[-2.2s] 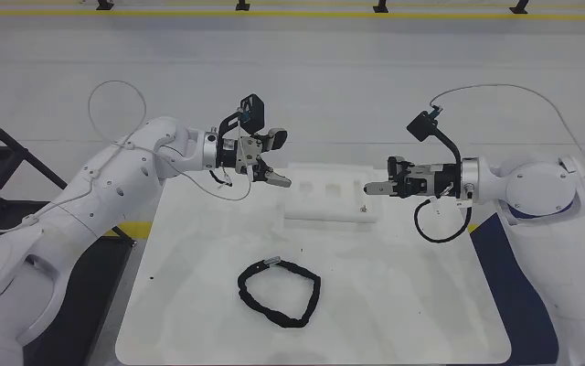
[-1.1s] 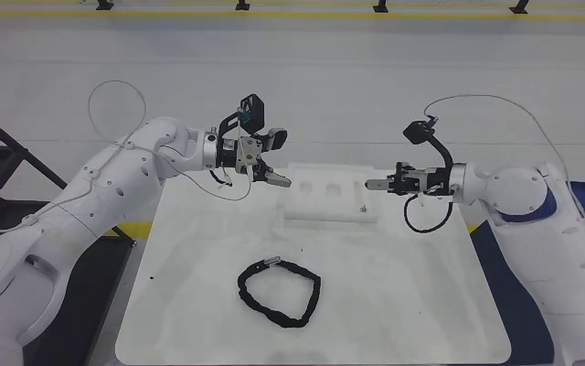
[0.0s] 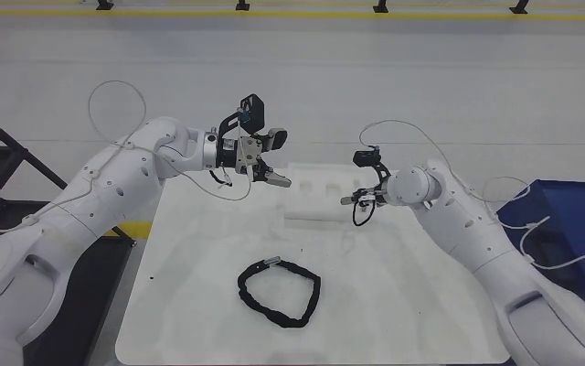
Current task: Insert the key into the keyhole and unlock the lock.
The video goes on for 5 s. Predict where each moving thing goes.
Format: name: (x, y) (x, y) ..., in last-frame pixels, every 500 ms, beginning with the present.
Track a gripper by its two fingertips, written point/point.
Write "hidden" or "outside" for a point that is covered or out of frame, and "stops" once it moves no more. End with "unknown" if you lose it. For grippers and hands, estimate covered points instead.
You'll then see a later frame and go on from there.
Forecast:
small silver key: (363, 209) (363, 209) (363, 209) (364, 207) (365, 206) (360, 195) (352, 180) (360, 181) (365, 181) stops
robot's left gripper: (286, 136)/(290, 187) (286, 136)/(290, 187) (286, 136)/(290, 187) (286, 136)/(290, 187) (286, 136)/(290, 187) (286, 136)/(290, 187) (286, 136)/(290, 187) (286, 136)/(290, 187) (286, 136)/(290, 187) (280, 150)/(286, 198) (279, 196)/(281, 242)
robot's right gripper: (340, 202)/(375, 198) (349, 207)/(369, 206) (355, 210)/(368, 210) (360, 211)/(363, 211) (365, 204)/(366, 204) (362, 189)/(363, 189) (351, 180)/(352, 180) (360, 183)/(360, 183) (370, 178)/(371, 178) stops

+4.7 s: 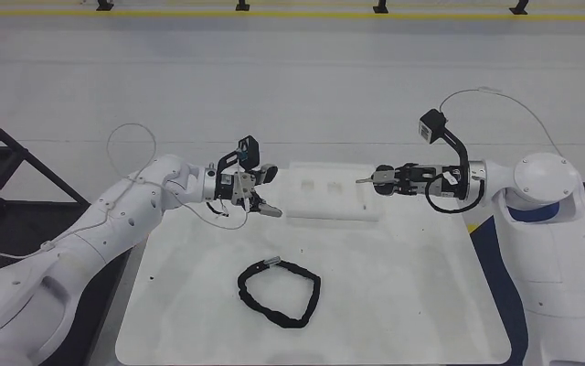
small silver key: (367, 180) (367, 180) (367, 180) (367, 180) (367, 180) (367, 180) (367, 180) (367, 180) (356, 198) (348, 212) (347, 212)
black chain lock: (280, 292) (280, 292) (280, 292) (280, 292) (280, 292) (280, 290) (281, 286) (282, 282) (290, 267) (303, 249) (308, 243)
robot's left gripper: (277, 170)/(281, 216) (282, 210)/(281, 258) (280, 222)/(277, 270) (277, 216)/(280, 263) (267, 235)/(268, 285) (267, 239)/(269, 289) (275, 255)/(276, 269) (278, 250)/(278, 252) (293, 227)/(293, 228) (317, 223)/(317, 225) (321, 218)/(322, 220)
robot's right gripper: (370, 178)/(371, 178) (370, 178)/(371, 178) (370, 178)/(371, 178) (370, 178)/(371, 178) (370, 178)/(371, 178) (370, 178)/(371, 178) (370, 178)/(371, 178) (370, 178)/(371, 178) (361, 194)/(362, 195) (346, 210)/(346, 211) (349, 209)/(349, 210)

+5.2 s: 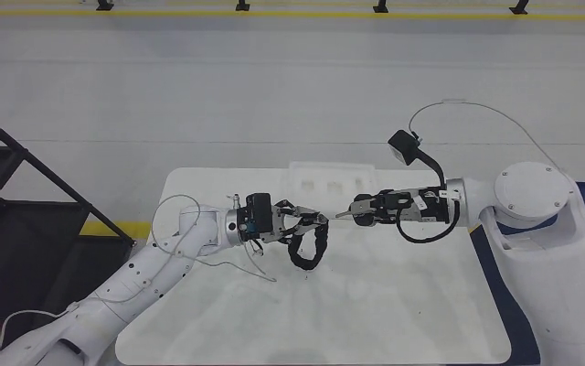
small silver key: (347, 212) (342, 219) (341, 222) (342, 222) (342, 221) (342, 220) (341, 221) (339, 224) (339, 222) (342, 211) (342, 206)
black chain lock: (308, 242) (315, 247) (322, 251) (323, 250) (323, 248) (323, 247) (323, 248) (323, 249) (324, 249) (320, 243) (314, 242)
robot's left gripper: (321, 218)/(322, 220) (325, 220)/(325, 222) (335, 225)/(335, 227) (337, 224)/(337, 226) (338, 222)/(338, 224) (337, 220)/(337, 222) (339, 223)/(339, 225) (339, 224)/(339, 226) (339, 222)/(340, 224) (331, 215)/(331, 217) (330, 212)/(330, 214)
robot's right gripper: (349, 209)/(349, 210) (338, 220)/(339, 220) (341, 221)/(342, 221) (344, 218)/(345, 218) (346, 216)/(347, 216) (345, 216)/(346, 216) (342, 219)/(343, 219) (341, 221)/(342, 221) (333, 219)/(349, 221) (320, 232)/(373, 219) (324, 248)/(373, 226)

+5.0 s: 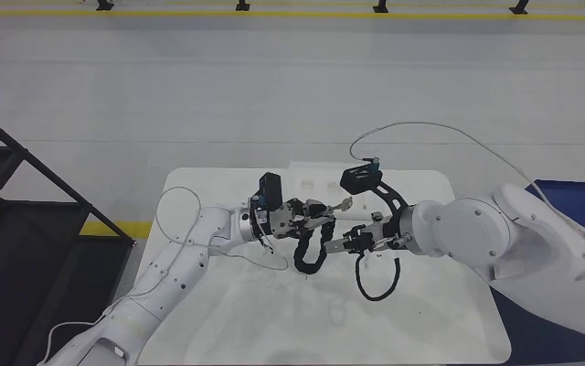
small silver key: (342, 206) hidden hidden hidden hidden hidden (347, 224) (350, 221) (352, 226) stops
black chain lock: (314, 242) (316, 242) (318, 243) (319, 244) (318, 244) (315, 245) (315, 246) (320, 249) (322, 253) (327, 256) (335, 263)
robot's left gripper: (330, 212)/(330, 214) (329, 214)/(329, 215) (335, 218)/(335, 220) (339, 222)/(339, 224) (337, 224)/(338, 225) (331, 221)/(331, 223) (335, 220)/(335, 221) (340, 226)/(340, 228) (341, 230)/(342, 232) stops
robot's right gripper: (324, 248)/(373, 226) (338, 258)/(371, 212) (330, 260)/(361, 204) (324, 268)/(352, 210) (327, 264)/(355, 206) (332, 256)/(358, 198) (352, 252)/(358, 183) (356, 245)/(357, 196) (354, 226)/(354, 224) (347, 227)/(347, 225) (351, 230)/(352, 225)

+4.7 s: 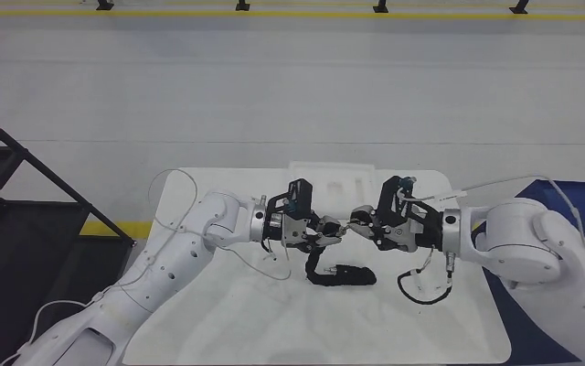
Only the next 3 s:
small silver key: (350, 226) (346, 228) (340, 239) (333, 251) (329, 258) stops
black chain lock: (336, 263) (334, 264) (330, 266) (327, 268) stops
robot's left gripper: (343, 235)/(343, 237) (333, 232)/(333, 234) (315, 238)/(315, 240) (312, 235)/(313, 260) (304, 183)/(306, 235) (298, 136)/(302, 192) (287, 125)/(293, 177)
robot's right gripper: (349, 223)/(350, 222) (351, 246)/(362, 211) (351, 260)/(369, 201) (348, 260)/(363, 204) (349, 240)/(358, 185) (349, 206)/(357, 147) (353, 190)/(362, 133)

